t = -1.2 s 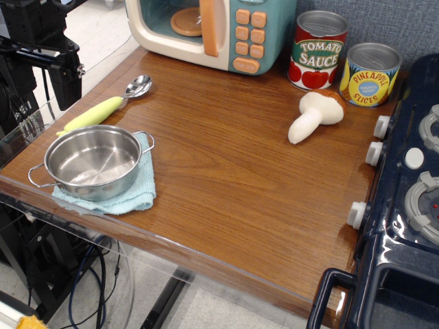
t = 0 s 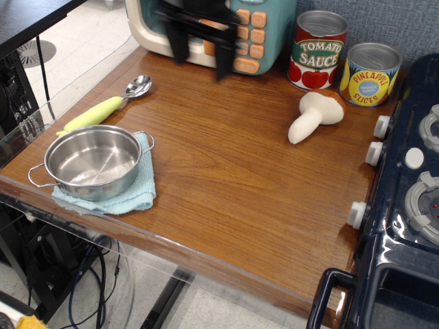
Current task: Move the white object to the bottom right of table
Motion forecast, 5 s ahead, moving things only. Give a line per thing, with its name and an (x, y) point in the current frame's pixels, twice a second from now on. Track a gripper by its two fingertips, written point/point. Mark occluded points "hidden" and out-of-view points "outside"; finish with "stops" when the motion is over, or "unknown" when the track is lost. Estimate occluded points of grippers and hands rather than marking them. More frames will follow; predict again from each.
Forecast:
white plush mushroom: (317, 115) (317, 115) (317, 115) (316, 115) (314, 108) (300, 78) (266, 111) (259, 165) (270, 206) (271, 220) (270, 221)
black robot gripper: (180, 62)/(221, 80) (254, 77)/(294, 96) (276, 104)/(313, 123) (290, 120)/(308, 130) (289, 112)/(302, 120) (274, 84)/(286, 91) (237, 116)/(250, 124) (231, 172)/(245, 182) (244, 215)/(257, 227) (243, 228)/(261, 246) (230, 191)/(266, 225)

